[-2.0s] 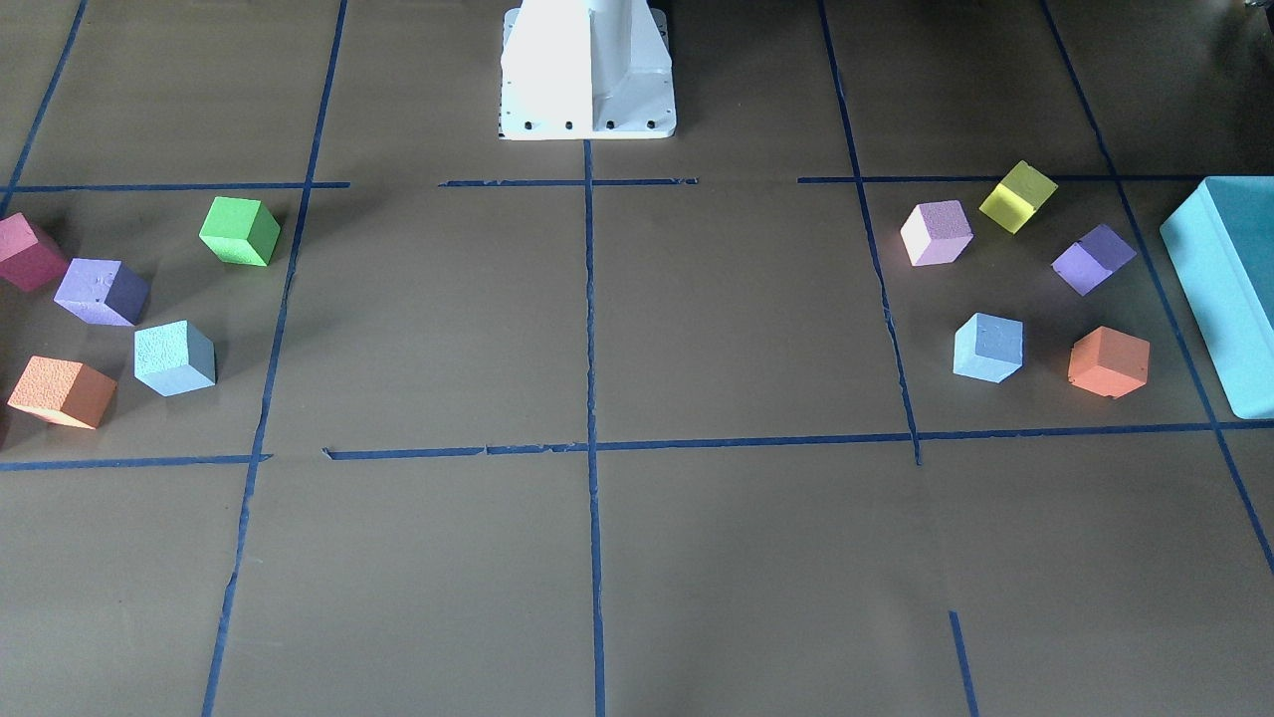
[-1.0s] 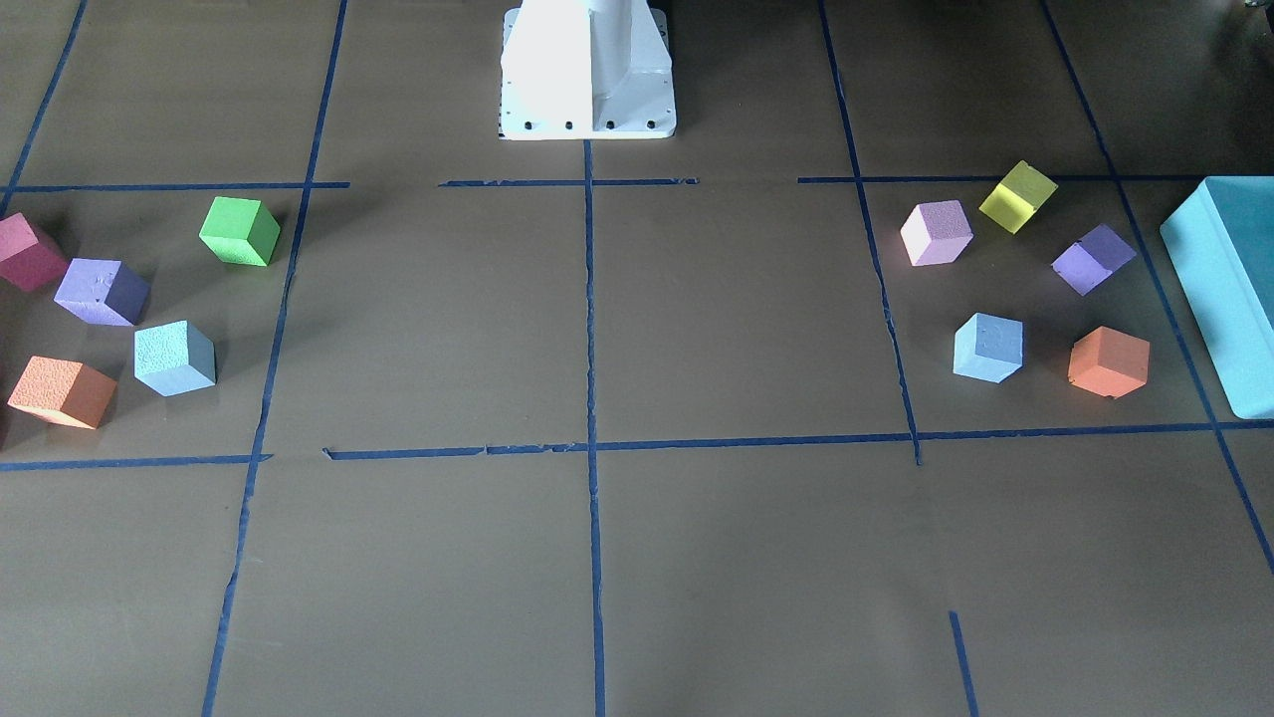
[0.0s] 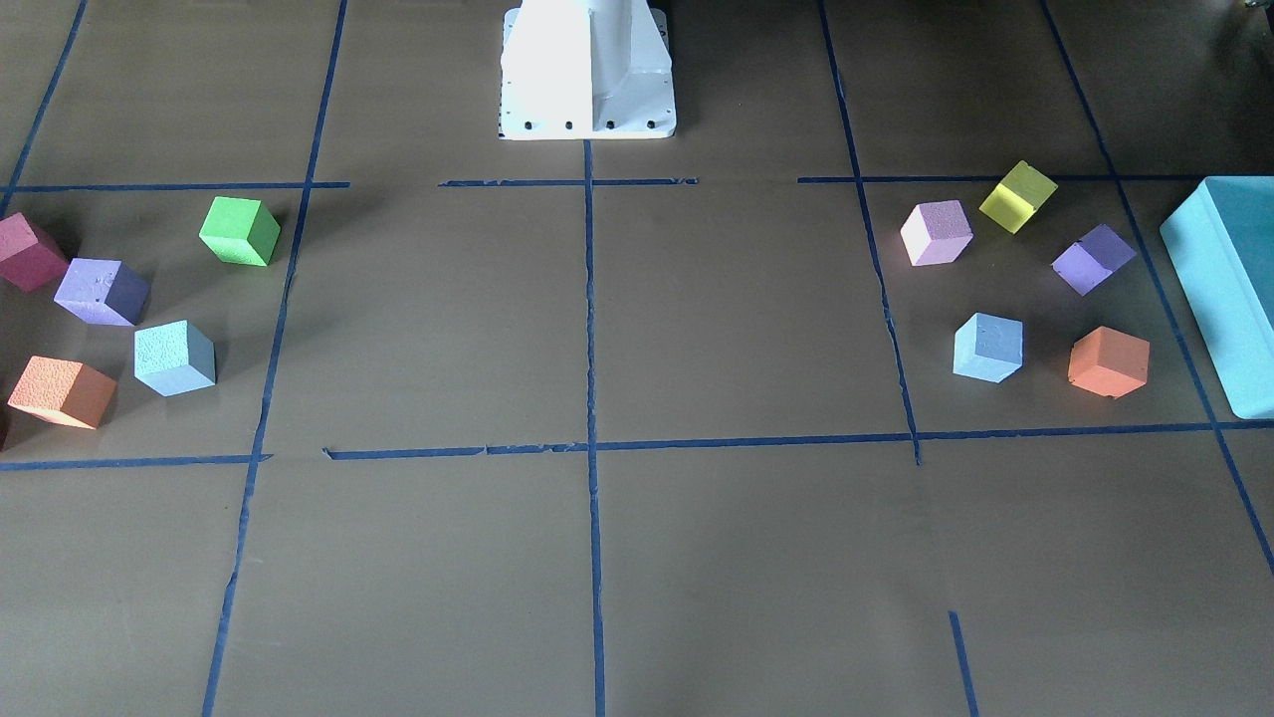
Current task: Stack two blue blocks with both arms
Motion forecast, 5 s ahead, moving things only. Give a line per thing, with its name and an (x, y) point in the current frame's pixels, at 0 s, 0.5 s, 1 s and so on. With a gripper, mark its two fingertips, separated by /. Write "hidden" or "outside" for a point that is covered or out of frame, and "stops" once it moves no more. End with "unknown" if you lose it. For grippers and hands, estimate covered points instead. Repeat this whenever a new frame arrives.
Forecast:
light blue foam block: (175, 358) (175, 358) (175, 358) (175, 358) (175, 358) (174, 358) (173, 358) (172, 358) (314, 351) (455, 344) (555, 344)
robot's right gripper: outside outside (67, 353)/outside (158, 354)/(76, 363) (192, 347)/(113, 358) (202, 349)/(125, 360) (213, 347)/(141, 358) (199, 347)/(153, 356) (284, 338)/(236, 348) (475, 331)/(430, 334) (588, 342)/(546, 342)

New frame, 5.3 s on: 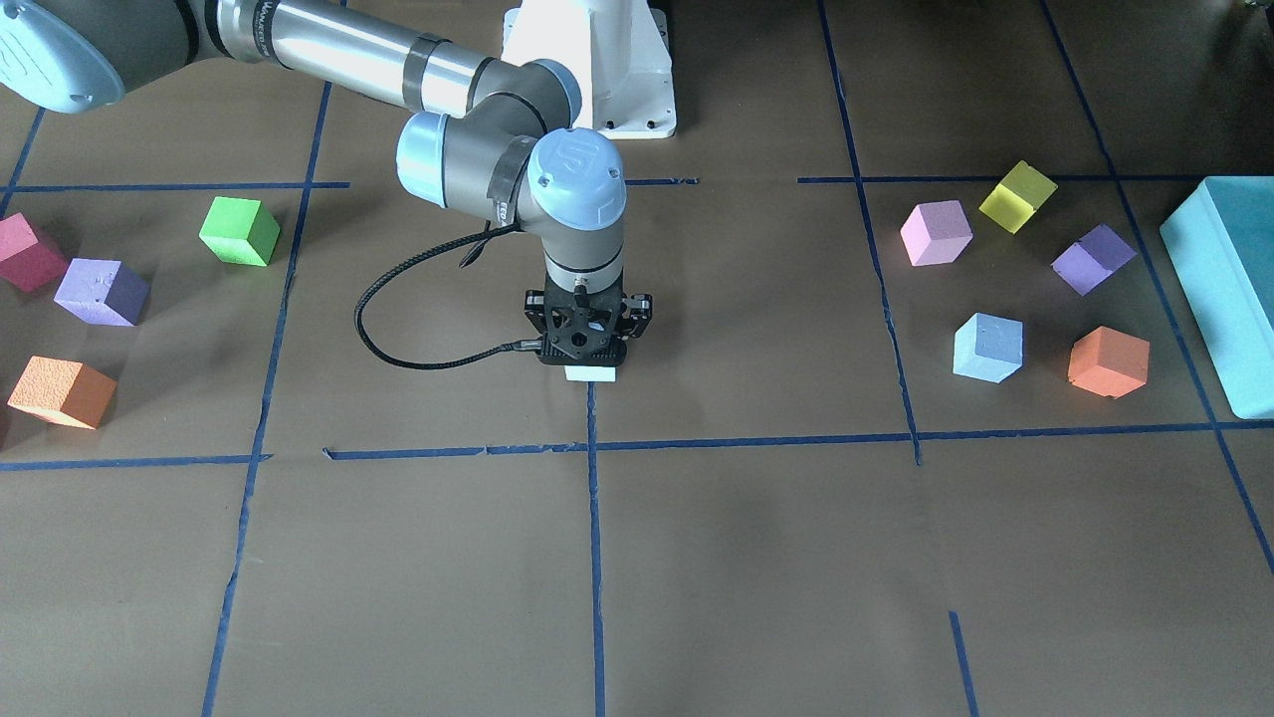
light blue foam block: (987, 347) (987, 347) (987, 347) (987, 347) (987, 347) (987, 347) (987, 347) (987, 347) (986, 347) (942, 329) (893, 310)
robot's left gripper: outside outside outside outside (1264, 286)/(1178, 266) (1124, 317)/(1044, 296) (1064, 352)/(992, 335) (1037, 353)/(968, 337) (1017, 347)/(953, 332) (1005, 338)/(966, 331) (950, 308)/(907, 303)
robot's right gripper: (611, 345)/(570, 343) (614, 342)/(573, 340) (625, 341)/(556, 339) (615, 339)/(539, 335) (506, 306)/(418, 307) (312, 317)/(211, 326) (161, 323)/(50, 339) (106, 324)/outside (79, 322)/outside (30, 312)/outside outside

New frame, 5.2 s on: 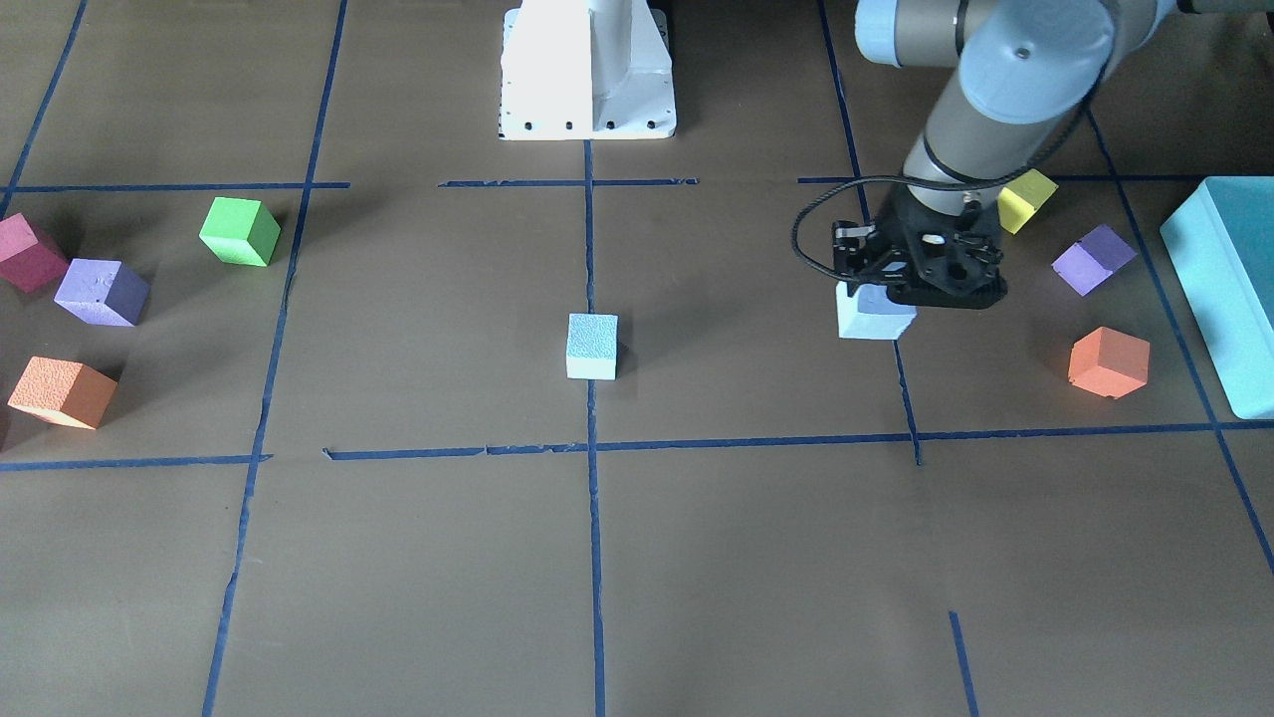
light blue foam block: (876, 303) (746, 278) (667, 288) (595, 304) (588, 313) (589, 318) (592, 321) stops
robot's left gripper: (901, 295)/(858, 292) (761, 263)/(719, 261) (674, 277)/(631, 276) (610, 293)/(569, 291) (605, 302)/(565, 300) (614, 311)/(575, 310) (615, 312)/(576, 310) (618, 318)/(574, 315) (638, 327)/(564, 321) (654, 285)/(574, 283) (792, 251)/(709, 244)

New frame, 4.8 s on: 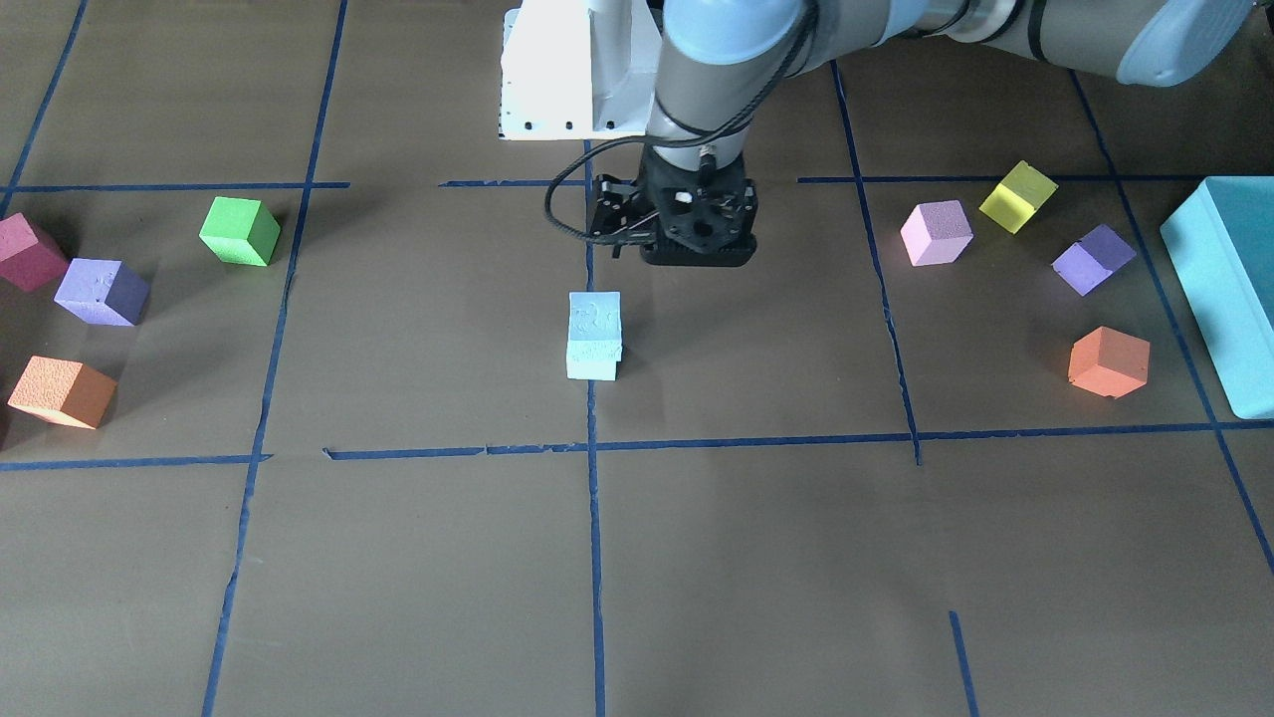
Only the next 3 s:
robot's left gripper: (703, 254)/(620, 251) (904, 267)/(819, 257) (1193, 273)/(1103, 263) outside outside outside outside

